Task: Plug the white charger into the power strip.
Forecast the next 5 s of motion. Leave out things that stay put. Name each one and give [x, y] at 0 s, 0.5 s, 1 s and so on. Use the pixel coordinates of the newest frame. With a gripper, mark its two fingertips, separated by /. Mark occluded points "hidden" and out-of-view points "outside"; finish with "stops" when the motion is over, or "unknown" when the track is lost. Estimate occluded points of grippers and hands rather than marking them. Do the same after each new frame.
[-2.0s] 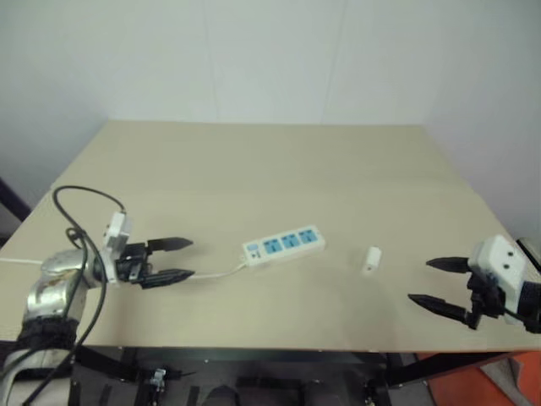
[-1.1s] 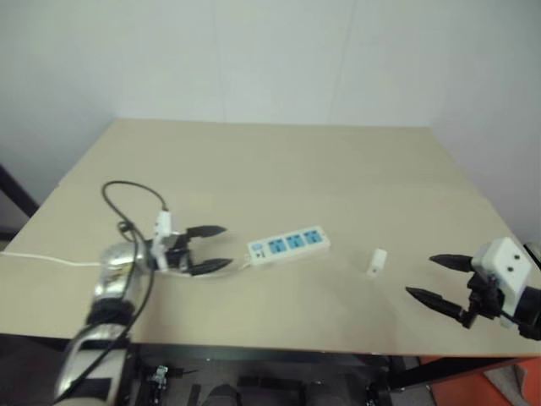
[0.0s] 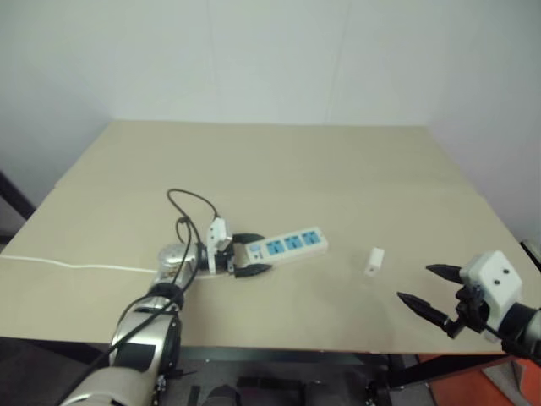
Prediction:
white power strip: [287, 247] [288, 246] [288, 249] [288, 253] [288, 258] [283, 257] [281, 257] [281, 257] [281, 257] [287, 268] [289, 271]
white charger: [374, 261] [376, 262] [376, 262] [373, 261] [369, 259] [365, 258] [363, 258] [363, 258] [362, 250] [322, 194] [276, 222]
left gripper: [265, 238]/[273, 266] [262, 239]/[272, 265] [260, 241]/[271, 264] [260, 244]/[270, 269] [260, 246]/[269, 274] [255, 247]/[264, 275] [254, 247]/[262, 275] [254, 247]/[262, 275] [254, 247]/[263, 275] [259, 253]/[265, 282] [261, 255]/[266, 284]
right gripper: [425, 267]/[396, 293] [425, 269]/[396, 293] [425, 269]/[396, 293] [395, 254]/[392, 282] [365, 239]/[388, 271] [354, 255]/[378, 272] [348, 263]/[369, 271] [352, 265]/[367, 269] [348, 254]/[363, 260] [313, 180]/[309, 195] [269, 206]/[266, 219]

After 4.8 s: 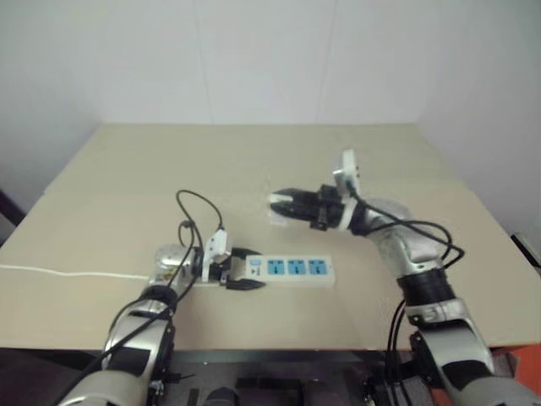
white charger: [280, 209] [271, 241] [272, 245] [274, 248] [277, 252] [277, 255] [275, 256] stops
left gripper: [261, 255]/[266, 284] [261, 255]/[266, 284] [261, 255]/[266, 284] [260, 255]/[265, 284] [261, 255]/[266, 285] [261, 255]/[266, 285] [260, 255]/[264, 285] [259, 256]/[263, 286] [257, 254]/[260, 285] [253, 250]/[254, 281] [211, 241]/[211, 276]
right gripper: [272, 193]/[270, 206] [264, 226]/[260, 239] [265, 230]/[262, 242] [267, 234]/[264, 246] [270, 238]/[267, 250] [270, 242]/[268, 255] [268, 243]/[266, 257] [267, 245]/[264, 258] [272, 245]/[270, 263] [285, 246]/[285, 274] [345, 244]/[341, 282]

